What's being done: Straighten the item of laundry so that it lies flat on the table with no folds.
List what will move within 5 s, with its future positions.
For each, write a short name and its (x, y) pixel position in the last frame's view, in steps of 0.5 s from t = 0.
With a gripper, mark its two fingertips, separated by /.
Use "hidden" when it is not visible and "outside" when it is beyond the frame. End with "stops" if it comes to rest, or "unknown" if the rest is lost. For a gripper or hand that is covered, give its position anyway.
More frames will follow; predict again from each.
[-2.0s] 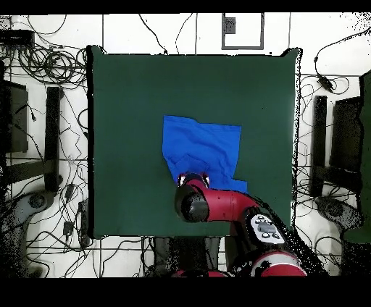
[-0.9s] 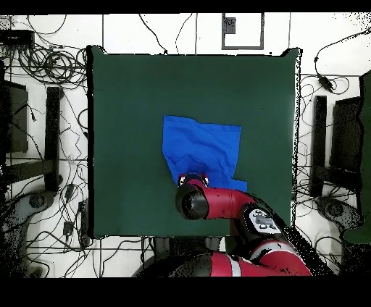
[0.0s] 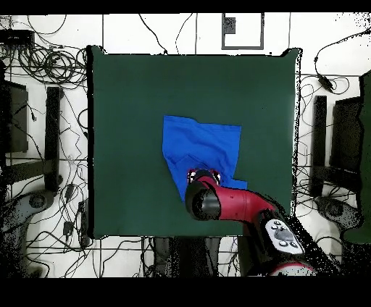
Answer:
gripper: (199, 167)/(210, 168) (208, 164)/(219, 165) (207, 165)/(218, 166) (203, 165)/(214, 167) (199, 169)/(210, 169) (197, 171)/(208, 172) (195, 174)/(206, 174) (195, 174)/(205, 174) (195, 174)/(205, 174) (200, 173)/(200, 173) (200, 173)/(200, 173)

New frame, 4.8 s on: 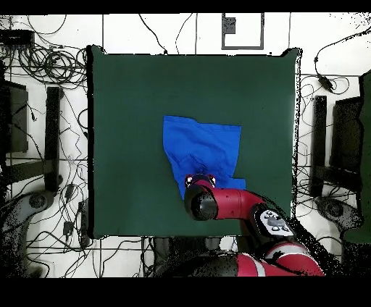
gripper: (200, 173)/(200, 173) (200, 173)/(200, 173) (200, 173)/(200, 173) (196, 172)/(206, 173) (196, 172)/(206, 173) (196, 172)/(206, 173) (196, 171)/(206, 171) (198, 168)/(208, 168) (197, 167)/(208, 167) stops

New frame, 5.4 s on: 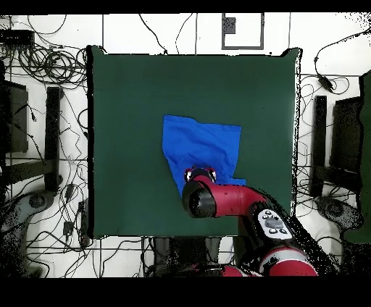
gripper: (195, 166)/(206, 166) (196, 166)/(207, 166) (197, 166)/(207, 166) (196, 165)/(206, 165) (193, 165)/(204, 165) (199, 164)/(199, 164) (199, 164)/(199, 164) (199, 165)/(199, 165) (202, 165)/(202, 165) stops

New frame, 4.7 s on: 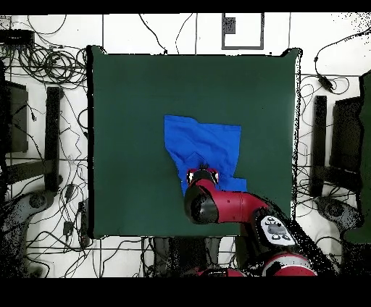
gripper: (203, 164)/(203, 164) (203, 165)/(203, 165) (202, 168)/(202, 168) (202, 168)/(202, 168) (202, 168)/(202, 168) (201, 168)/(201, 168) (200, 167)/(200, 167) (197, 167)/(197, 167) (192, 167)/(203, 168) stops

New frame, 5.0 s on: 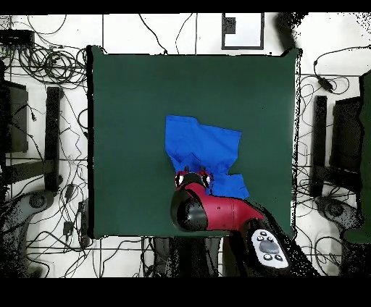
gripper: (190, 167)/(201, 167) (189, 167)/(200, 167) (198, 167)/(210, 168) (201, 169)/(212, 171) (198, 173)/(208, 175) (196, 175)/(207, 177) (201, 177)/(201, 177) (200, 176)/(200, 176) (200, 176)/(200, 176) (199, 175)/(199, 175) (198, 173)/(198, 173)

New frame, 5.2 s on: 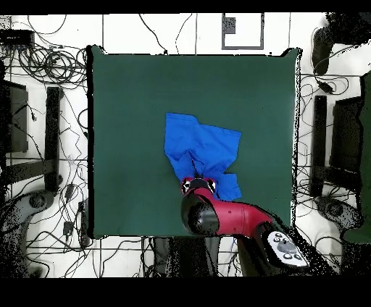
gripper: (198, 173)/(198, 173) (197, 173)/(199, 173) (193, 173)/(204, 174) (192, 172)/(203, 173) (190, 171)/(202, 171) (191, 169)/(202, 170) (192, 168)/(203, 169) (198, 167)/(209, 168) (201, 164)/(212, 165) (202, 158)/(214, 159) (204, 155)/(216, 156)

